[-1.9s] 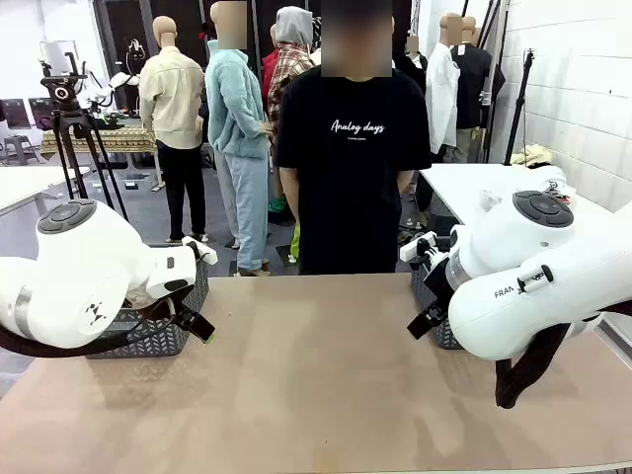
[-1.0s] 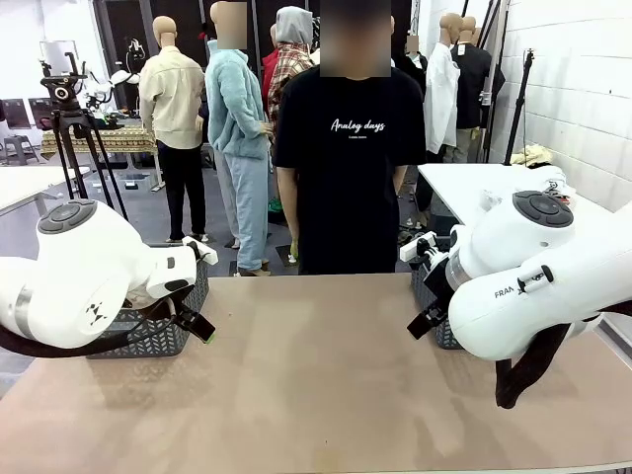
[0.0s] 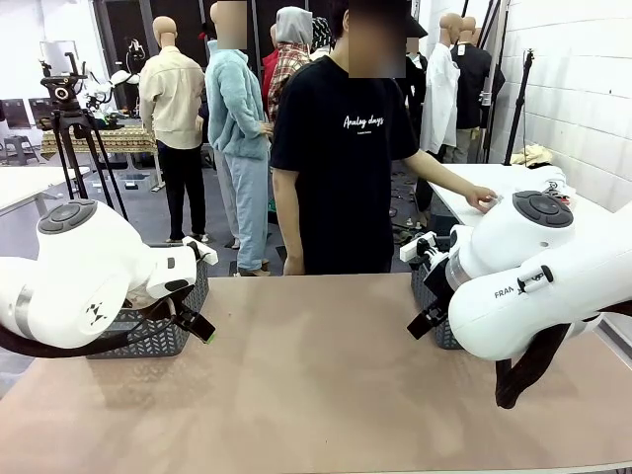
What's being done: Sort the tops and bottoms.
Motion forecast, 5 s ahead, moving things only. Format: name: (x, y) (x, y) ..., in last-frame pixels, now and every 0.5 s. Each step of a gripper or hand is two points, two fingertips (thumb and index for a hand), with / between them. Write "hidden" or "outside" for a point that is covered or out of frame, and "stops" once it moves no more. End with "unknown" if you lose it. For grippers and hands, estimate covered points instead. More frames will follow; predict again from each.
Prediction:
translucent white plastic basket: (525, 205) (514, 198) (464, 185) (362, 205) (313, 213) (292, 236) (308, 292) (309, 294) (300, 267) (301, 197) (366, 145)
black shorts: hidden (513, 205) (463, 193) (361, 215) (307, 219) (285, 237) (306, 289) (309, 295) (307, 295) (309, 304) (309, 303)
folded grey garment: hidden hidden (464, 187) (361, 207) (315, 214) (301, 240) (308, 303) (309, 315) stops
folded red garment: (529, 199) hidden (467, 180) (359, 199) (320, 207) (314, 222) hidden (317, 316) stops
folded white garment: (530, 185) (516, 179) (471, 165) (360, 177) (328, 202) (318, 259) (306, 318) (304, 330) stops
hand on the left: (300, 281)/(293, 290) (327, 259)/(322, 269) (398, 180)/(398, 194) (307, 187)/(311, 218) (273, 177)/(275, 207) (289, 177)/(282, 197) (327, 230)/(318, 241) (322, 228)/(312, 239) (304, 198)/(294, 211) (279, 142)/(276, 160) (298, 139)/(309, 163)
hand on the right: (496, 196)/(489, 211) (476, 181)/(471, 199) (440, 157)/(435, 174) (395, 173)/(405, 200) (352, 185)/(357, 210) (337, 221)/(334, 244) (359, 280)/(367, 303) (361, 271)/(369, 293) (354, 252)/(358, 268) (355, 239)/(340, 258) (415, 162)/(401, 188)
robot's left gripper: (208, 340)/(177, 321) (208, 340)/(177, 321) (208, 340)/(177, 321) (208, 340)/(177, 321) (205, 286)/(173, 265) (154, 243)/(118, 223) (160, 245)/(125, 225) (126, 234)/(97, 217) (136, 237)/(109, 218) stops
robot's right gripper: (444, 314)/(413, 337) (444, 314)/(413, 337) (444, 314)/(413, 337) (444, 314)/(413, 337) (461, 277)/(425, 302) (503, 225)/(457, 248) (505, 223)/(459, 245) (525, 186)/(482, 191) (503, 204)/(466, 208) (509, 198)/(471, 202) (509, 198)/(471, 202)

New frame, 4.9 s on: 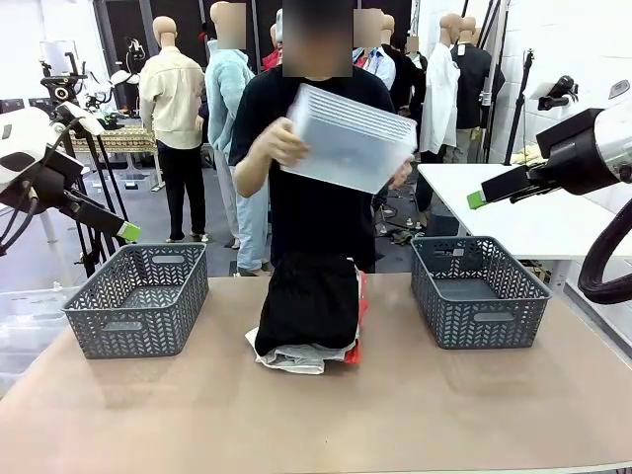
translucent white plastic basket: (350, 138) (433, 170) (500, 196) stops
hand on the left: (294, 124)/(308, 150) (313, 197)/(315, 215) (326, 256)/(318, 267) (313, 256)/(306, 267) (305, 257)/(300, 269) outside outside outside outside outside outside
hand on the right: (410, 159)/(394, 186) (437, 172)/(428, 195) (453, 189)/(451, 209) (425, 228)/(428, 241) (406, 254)/(412, 264) outside outside outside outside outside outside
robot's left gripper: (133, 234)/(106, 216) (133, 234)/(106, 216) (133, 234)/(106, 216) (133, 234)/(106, 216) (133, 234)/(106, 216) (133, 234)/(106, 216) (133, 234)/(106, 216) (208, 253)/(183, 238) (277, 247)/(249, 238) (281, 248)/(252, 238) (338, 284)/(300, 277)

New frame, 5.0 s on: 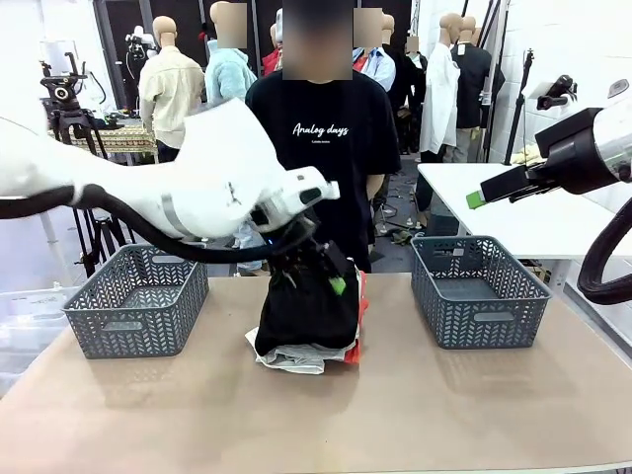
black shorts: (309, 303) (309, 303) (309, 303) (309, 303) (309, 305) (307, 305) (308, 297) (309, 288) (303, 260) (297, 231) (294, 225)
robot's left gripper: (338, 284)/(300, 277) (323, 292)/(282, 290) (334, 281)/(294, 278) (337, 288)/(297, 287) (330, 296)/(302, 296) (320, 296)/(311, 296) (319, 295)/(314, 295) (317, 273)/(312, 273) (296, 209)/(290, 208) (300, 197)/(295, 196) (298, 198)/(293, 197)

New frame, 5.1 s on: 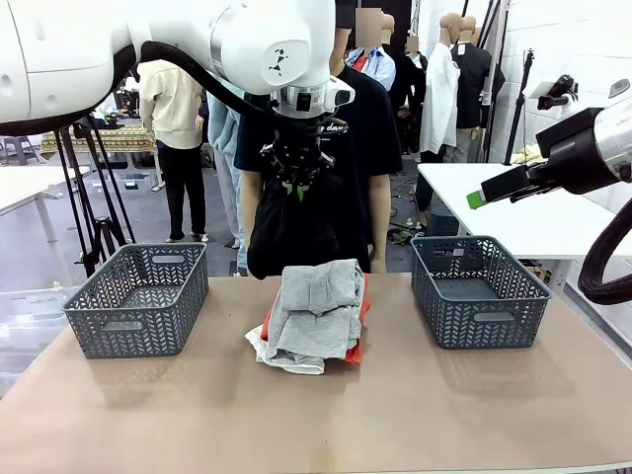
black shorts: (294, 225) (294, 225) (294, 225) (294, 225) (294, 224) (294, 224) (344, 219) (362, 217) (399, 227) (436, 244) (452, 247)
hand on the right: (373, 272)/(379, 280) (406, 256)/(414, 265) (464, 189)/(475, 191) (462, 191)/(474, 201) (461, 194)/(474, 211) (459, 197)/(473, 221) (458, 195)/(472, 220) (454, 193)/(468, 217) stops
robot's left gripper: (298, 198)/(293, 197) (298, 198)/(293, 197) (298, 198)/(293, 197) (298, 198)/(293, 197) (298, 198)/(293, 197) (298, 198)/(293, 197) (352, 188)/(346, 188) (362, 190)/(356, 190) (393, 201)/(387, 201) (439, 217)/(434, 218) (451, 220)/(446, 222)

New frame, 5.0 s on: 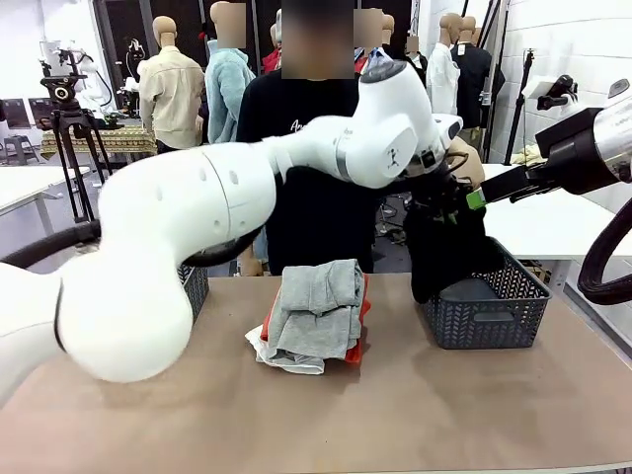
black shorts: (452, 247) (464, 250) (475, 253) (479, 268) (479, 293) (479, 299) stops
hand on the right: (454, 192)/(467, 214) outside outside (374, 264)/(378, 271) (377, 263)/(380, 271) (385, 263)/(388, 271) (396, 263)/(400, 271) (399, 263)/(403, 272) (402, 264)/(406, 273) (405, 265)/(409, 274) outside
robot's left gripper: (451, 220)/(446, 222) (469, 208)/(464, 210) (484, 232)/(479, 235) (484, 251)/(478, 253) (486, 238)/(468, 247) (490, 235)/(464, 247) (490, 235)/(463, 248) (490, 235)/(463, 248) (490, 235)/(463, 248) (490, 235)/(463, 248) (460, 220)/(432, 230)

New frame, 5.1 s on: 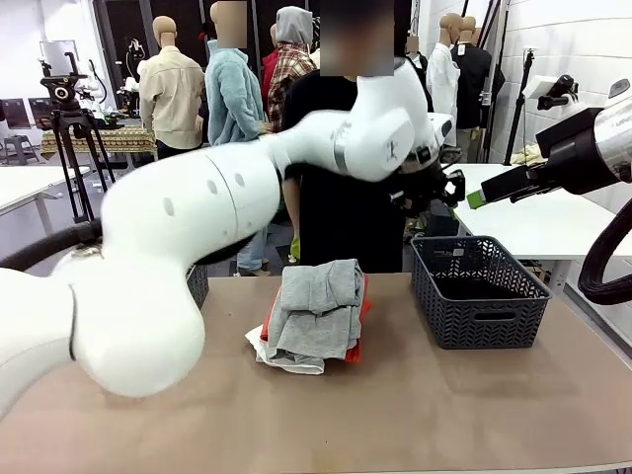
robot's left gripper: (453, 215)/(425, 224) (420, 207)/(389, 214) (419, 205)/(389, 213) (369, 185)/(339, 189) (308, 101)/(273, 106) (311, 109)/(276, 114) (280, 125)/(248, 129) (193, 124)/(163, 127) (152, 157)/(118, 156) (152, 157)/(117, 156) (126, 222)/(92, 221)

